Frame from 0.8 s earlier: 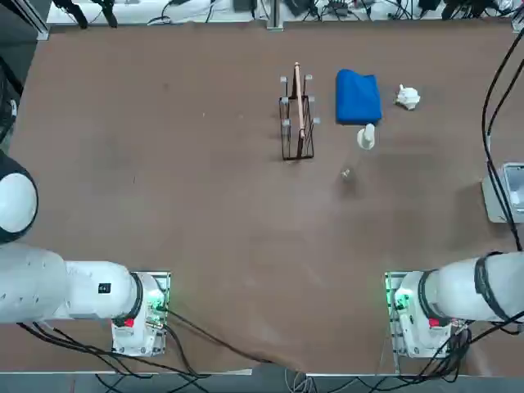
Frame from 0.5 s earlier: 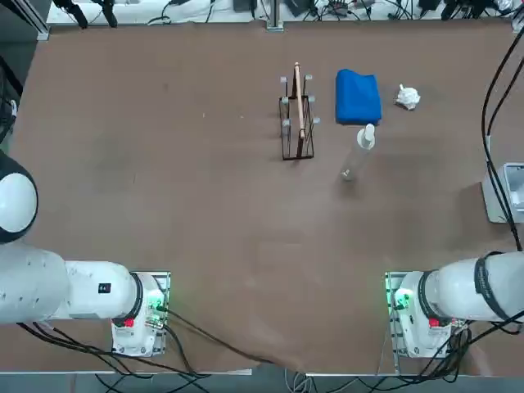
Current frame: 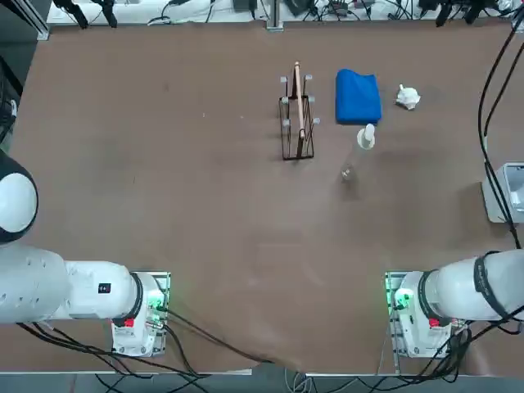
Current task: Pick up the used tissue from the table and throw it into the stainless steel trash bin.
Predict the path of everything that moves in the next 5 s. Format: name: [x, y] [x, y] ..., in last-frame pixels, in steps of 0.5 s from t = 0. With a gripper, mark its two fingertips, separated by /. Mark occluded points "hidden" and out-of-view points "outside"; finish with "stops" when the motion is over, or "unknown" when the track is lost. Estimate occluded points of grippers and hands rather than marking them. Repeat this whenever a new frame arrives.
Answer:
crumpled white tissue: [408, 97] [408, 97] [408, 97] [408, 97] [408, 97] [408, 97] [407, 98] [407, 98] [415, 97] [430, 96] [478, 106]
right gripper: [438, 26]/[468, 24] [425, 43]/[453, 42] [416, 63]/[440, 61] [406, 81]/[428, 79] [402, 94]/[422, 92] [404, 102]/[423, 98] [402, 102]/[419, 98] [401, 102]/[414, 98] [408, 100]/[419, 97] [423, 97]/[432, 94] [468, 109]/[477, 106]

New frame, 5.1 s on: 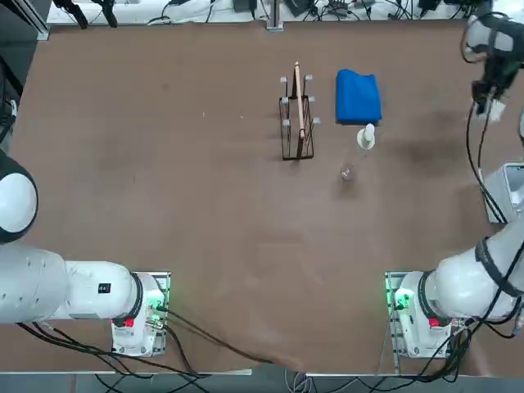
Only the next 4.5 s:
crumpled white tissue: [490, 109] [509, 147] [521, 180] [521, 182] hidden hidden hidden hidden hidden hidden
right gripper: [480, 113]/[488, 110] [504, 154]/[512, 150] [518, 181]/[522, 178] [518, 177]/[522, 174] [519, 151]/[522, 147] [508, 90]/[522, 85] [481, 46]/[505, 38] [457, 23]/[485, 20] [449, 15]/[478, 14] [445, 11]/[475, 11]

